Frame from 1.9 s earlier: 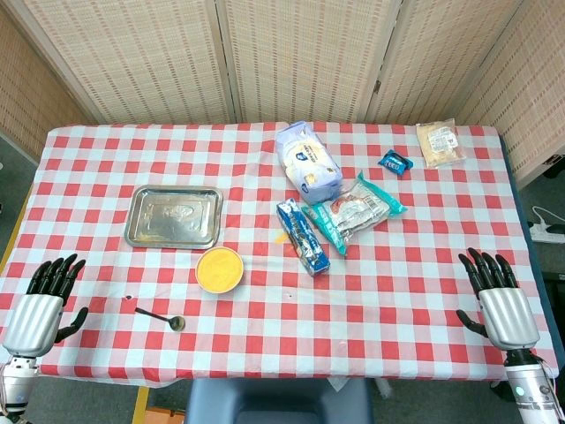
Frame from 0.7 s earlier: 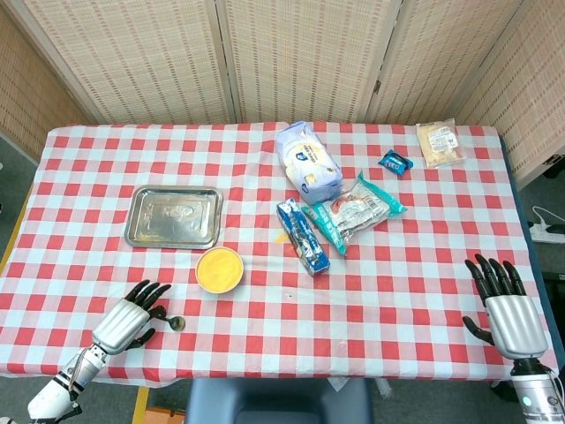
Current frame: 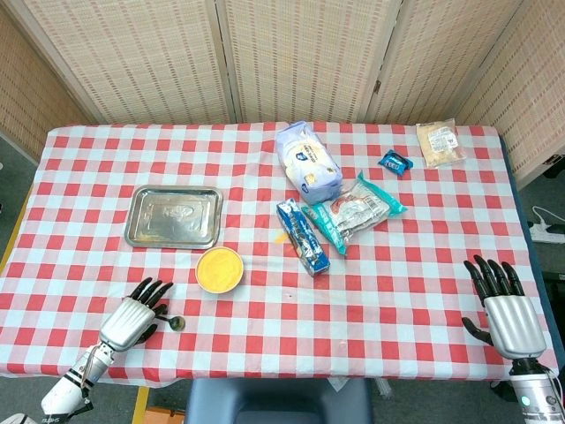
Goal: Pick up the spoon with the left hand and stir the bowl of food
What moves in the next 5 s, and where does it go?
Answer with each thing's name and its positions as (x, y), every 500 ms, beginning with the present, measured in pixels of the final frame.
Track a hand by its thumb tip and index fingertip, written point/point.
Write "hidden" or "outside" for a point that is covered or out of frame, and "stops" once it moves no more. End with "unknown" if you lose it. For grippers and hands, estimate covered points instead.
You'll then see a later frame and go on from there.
dark metal spoon: (164, 320) (164, 320) (162, 322) (157, 319) (164, 292) (191, 268) (200, 257) (196, 261) (193, 264) stops
left robot hand: (155, 325)/(165, 313) (159, 324)/(166, 314) (160, 322)/(163, 317) (155, 319)/(159, 315) (162, 292)/(164, 288) (186, 269)/(191, 263) (192, 258)/(198, 252) (188, 261)/(195, 255) (189, 264)/(196, 258) (191, 266)/(204, 240) (175, 276)/(186, 250)

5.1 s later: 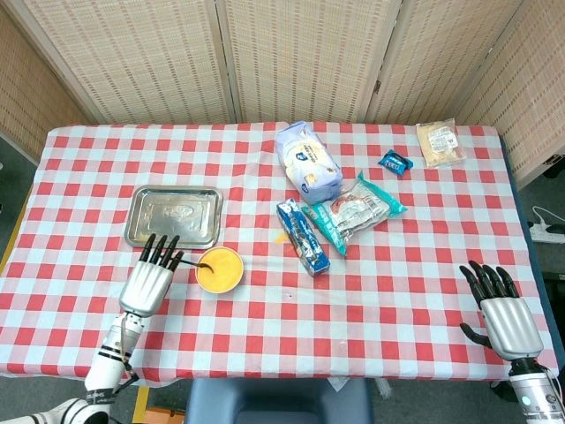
dark metal spoon: (192, 264) (192, 264) (192, 264) (192, 264) (192, 264) (192, 264) (192, 264) (192, 264) (194, 263) (196, 260) (213, 254)
left robot hand: (171, 278)/(181, 254) (165, 280)/(174, 264) (169, 261)/(177, 249) (170, 261)/(178, 251) (164, 260)/(170, 252) (164, 259)/(168, 254) (162, 259)/(164, 255) (162, 258)/(164, 255) (163, 257)/(165, 253) (165, 253)/(166, 250) (183, 248)/(184, 245)
right robot hand: (461, 324)/(461, 267) (453, 328)/(449, 271) stops

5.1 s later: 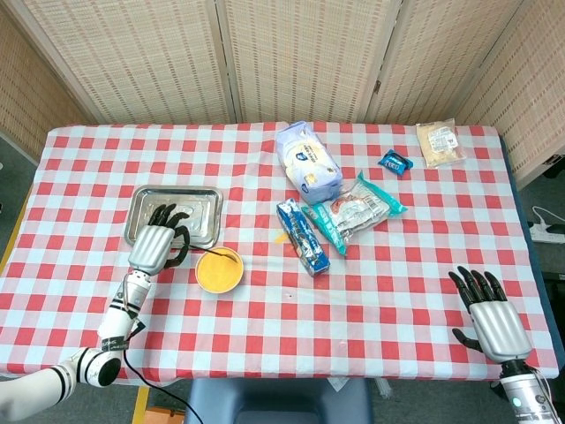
dark metal spoon: (216, 254) (211, 251) (206, 259) (203, 261) (203, 254) (200, 260) (197, 270) (201, 274) (201, 276) (202, 266) (202, 262)
left robot hand: (186, 247)/(187, 244) (181, 246)/(182, 242) (176, 255)/(177, 252) (173, 255)/(174, 251) (173, 249)/(174, 246) (168, 258)/(169, 255) (164, 268)/(165, 265) (169, 266)/(170, 262) (170, 268)/(171, 264) (171, 258)/(172, 254) (170, 256)/(171, 252)

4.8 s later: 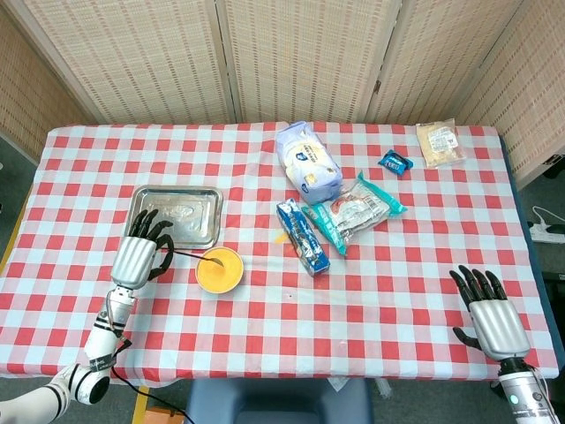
dark metal spoon: (202, 258) (200, 269) (201, 267) (202, 256) (198, 254) (198, 262) (195, 268) (193, 264) (194, 246) (184, 219) (183, 226)
left robot hand: (170, 253)/(171, 249) (169, 262)/(170, 259) (171, 258)/(172, 254) (170, 251)/(171, 247) (167, 248)/(168, 245) (167, 260)/(168, 257) (163, 265)/(165, 262) (162, 259)/(163, 255) (161, 242)/(162, 239) (154, 220)/(153, 215) (157, 223)/(150, 213)

